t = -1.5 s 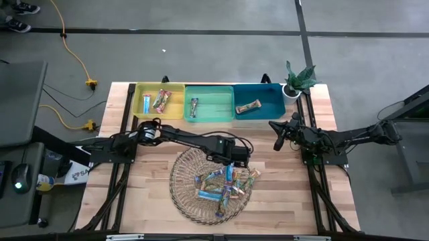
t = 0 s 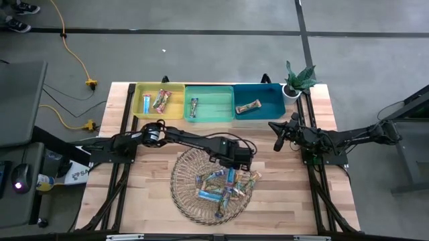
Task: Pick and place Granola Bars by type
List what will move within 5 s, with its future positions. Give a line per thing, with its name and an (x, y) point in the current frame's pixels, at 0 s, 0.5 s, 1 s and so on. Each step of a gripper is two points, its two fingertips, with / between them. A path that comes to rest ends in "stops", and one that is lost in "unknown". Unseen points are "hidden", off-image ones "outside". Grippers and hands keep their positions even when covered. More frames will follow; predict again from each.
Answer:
light blue granola bar: (231, 175) (231, 157) (232, 139) (233, 121) (206, 97) hidden (170, 72) (171, 83) (172, 98) (174, 104) (176, 104)
robot's left gripper: (232, 164)/(236, 165) (242, 156)/(246, 158) (247, 142)/(251, 145) (233, 119)/(237, 123) (200, 94)/(205, 96) (189, 68)/(194, 70) (171, 57)/(176, 58) (168, 80)/(172, 81) (172, 93)/(176, 94) (171, 98)/(174, 100) (171, 97)/(178, 100)

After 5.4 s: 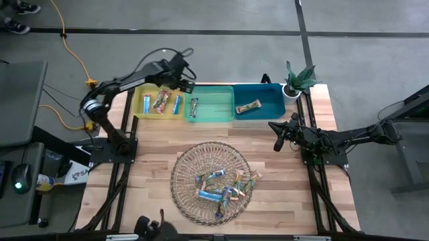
robot's left gripper: (177, 84)/(185, 87) (201, 106)/(204, 113) (204, 137)/(207, 147) (208, 156)/(210, 167) (210, 165)/(213, 175) (210, 168)/(213, 177) (213, 166)/(216, 174) (212, 168)/(214, 177) (211, 171)/(214, 179) stops

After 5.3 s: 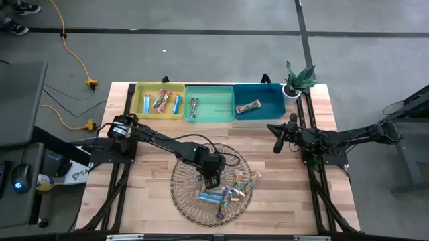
dark blue nut bar: (214, 176) (216, 166) (215, 151) (210, 132) (197, 100) (199, 81) (202, 78) (198, 92) (198, 102) stops
robot's left gripper: (213, 173)/(214, 176) (217, 167)/(217, 169) (216, 150)/(217, 153) (212, 129)/(213, 133) (200, 99)/(203, 101) (200, 80)/(203, 82) (204, 76)/(206, 76) (201, 86)/(203, 86) (199, 99)/(201, 99) (200, 100)/(206, 101) (213, 94)/(218, 97)

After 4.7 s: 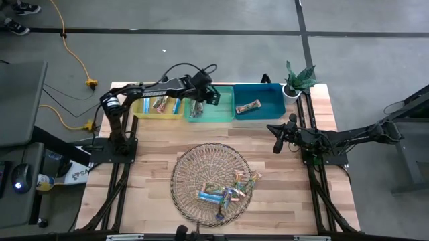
robot's left gripper: (208, 97)/(213, 99) (212, 95)/(216, 99) (204, 134)/(208, 139) (226, 176)/(229, 181) (230, 197)/(234, 200) (232, 212)/(236, 214) (221, 218)/(225, 220) (223, 210)/(228, 212) (222, 207)/(227, 208) (221, 208)/(226, 210) (218, 206)/(227, 211)

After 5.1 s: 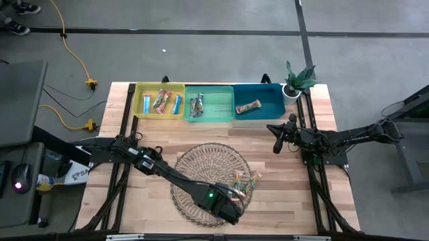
dark blue nut bar: (227, 197) (227, 197) (227, 197) hidden hidden hidden (232, 199) (230, 190) (228, 166) (229, 134) (225, 105)
robot's left gripper: (215, 206)/(225, 210) (220, 208)/(229, 213) (219, 212)/(229, 216) (219, 213)/(225, 215) (221, 213)/(225, 215) (221, 213)/(225, 215) (225, 210)/(228, 212) (222, 202)/(224, 203) (220, 179)/(222, 180) (222, 147)/(224, 148) (220, 120)/(222, 121)

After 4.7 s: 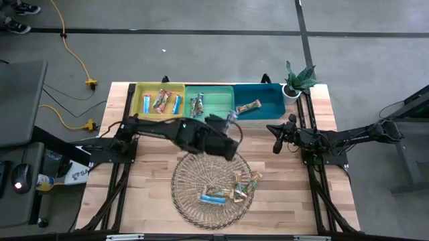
dark blue nut bar: (229, 121) (221, 94) (213, 67) hidden hidden hidden (211, 105) stops
robot's left gripper: (221, 134)/(224, 135) (218, 112)/(220, 113) (208, 80)/(211, 80) (206, 77)/(208, 77) (215, 99)/(217, 100) (207, 106)/(209, 106) (207, 107)/(209, 107) (210, 111)/(214, 111) (209, 111)/(218, 111) (209, 107)/(218, 108) (208, 84)/(217, 88)

